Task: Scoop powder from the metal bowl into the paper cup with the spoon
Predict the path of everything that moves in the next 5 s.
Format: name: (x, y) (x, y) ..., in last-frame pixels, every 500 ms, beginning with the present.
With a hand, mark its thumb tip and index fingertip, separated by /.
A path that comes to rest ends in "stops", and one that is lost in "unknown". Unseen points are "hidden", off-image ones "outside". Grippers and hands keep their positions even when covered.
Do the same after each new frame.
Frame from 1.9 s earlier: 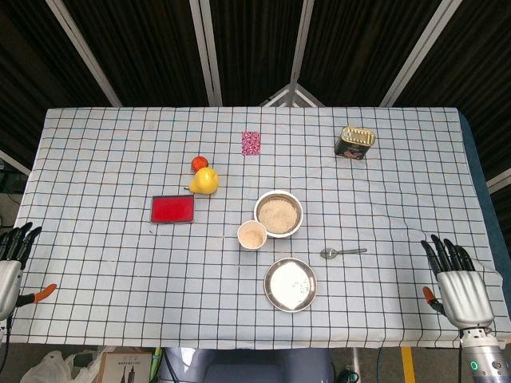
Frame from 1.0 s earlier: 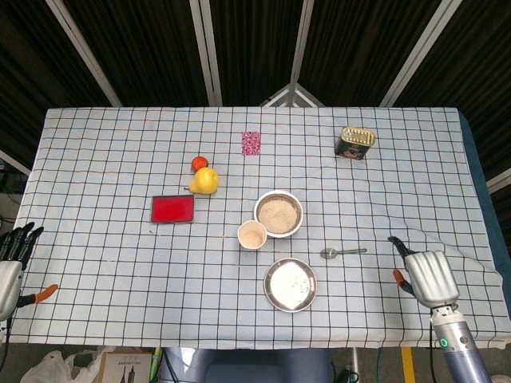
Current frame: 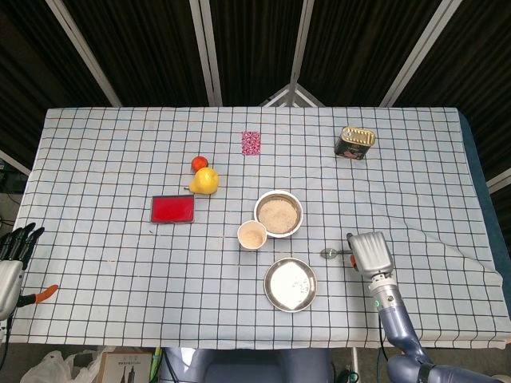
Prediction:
metal spoon: (343, 252) (343, 252) (343, 252) (343, 252) (343, 252) (343, 254) (343, 248) (344, 231) (326, 216) (304, 208) (295, 203)
right robot hand: (352, 255)/(350, 238) (359, 256)/(357, 239) (359, 251)/(357, 236) (360, 253)/(359, 243) (361, 254)/(359, 246) (361, 255)/(359, 247) (362, 250)/(360, 242) (363, 234)/(361, 225) (343, 219)/(340, 209) (317, 209)/(314, 199) (305, 204)/(301, 195)

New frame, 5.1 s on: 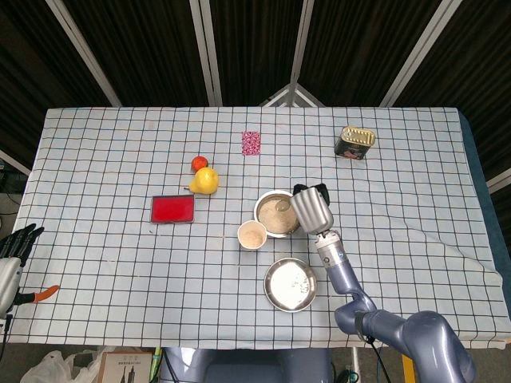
metal spoon: (294, 202) (294, 206) (294, 202) (292, 209) (289, 214) (292, 214) (292, 211) (294, 214) (295, 216) (295, 215) (290, 215)
right robot hand: (303, 203)/(299, 194) (303, 207)/(297, 198) (303, 202)/(298, 194) (300, 209)/(295, 201) (297, 214)/(292, 206) (301, 215)/(297, 206) (305, 213)/(302, 204) (309, 215)/(307, 207) (311, 219)/(308, 210) (311, 218)/(309, 209) (307, 218)/(305, 209)

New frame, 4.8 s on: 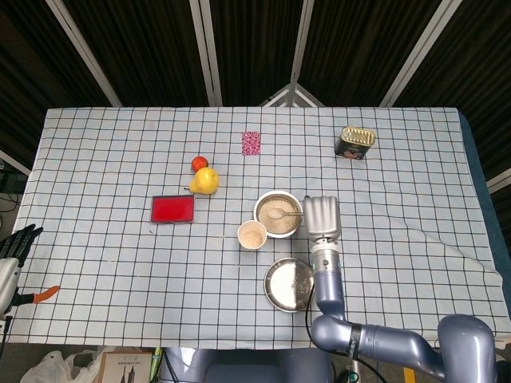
metal spoon: (292, 214) (287, 218) (283, 231) (279, 235) (274, 230) (269, 230) stops
right robot hand: (309, 216)/(307, 207) (304, 220)/(302, 211) (300, 232)/(298, 223) (295, 236)/(292, 227) (289, 230)/(286, 222) (283, 228)/(278, 221) (275, 229)/(270, 222) stops

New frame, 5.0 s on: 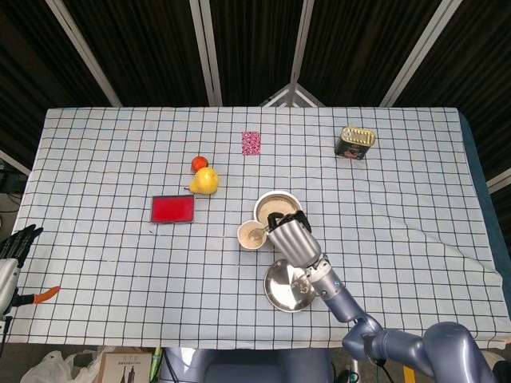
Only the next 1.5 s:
metal spoon: (267, 228) (264, 224) (290, 240) (296, 279)
right robot hand: (278, 227)/(272, 220) (279, 222)/(274, 215) (308, 238)/(305, 230) (312, 276)/(309, 268)

